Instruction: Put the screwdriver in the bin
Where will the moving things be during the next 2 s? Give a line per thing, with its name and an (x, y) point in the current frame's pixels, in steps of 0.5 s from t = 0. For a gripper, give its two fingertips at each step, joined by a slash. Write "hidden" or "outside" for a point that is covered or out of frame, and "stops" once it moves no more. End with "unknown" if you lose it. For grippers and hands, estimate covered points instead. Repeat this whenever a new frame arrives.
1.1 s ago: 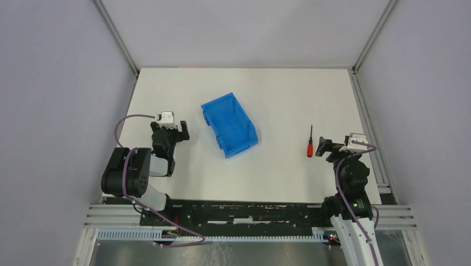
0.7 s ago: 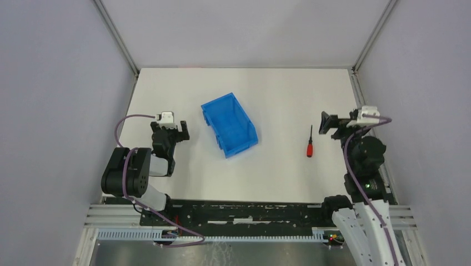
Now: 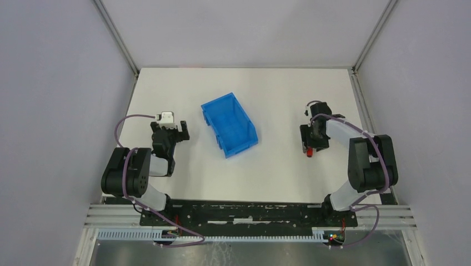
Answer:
red-handled screwdriver: (310, 144) (296, 132) (250, 103) (237, 125) (234, 132)
right gripper: (304, 149)/(319, 149) (295, 138)/(301, 137) (251, 111)/(257, 109) (238, 132)/(244, 130) (233, 138)/(243, 134)

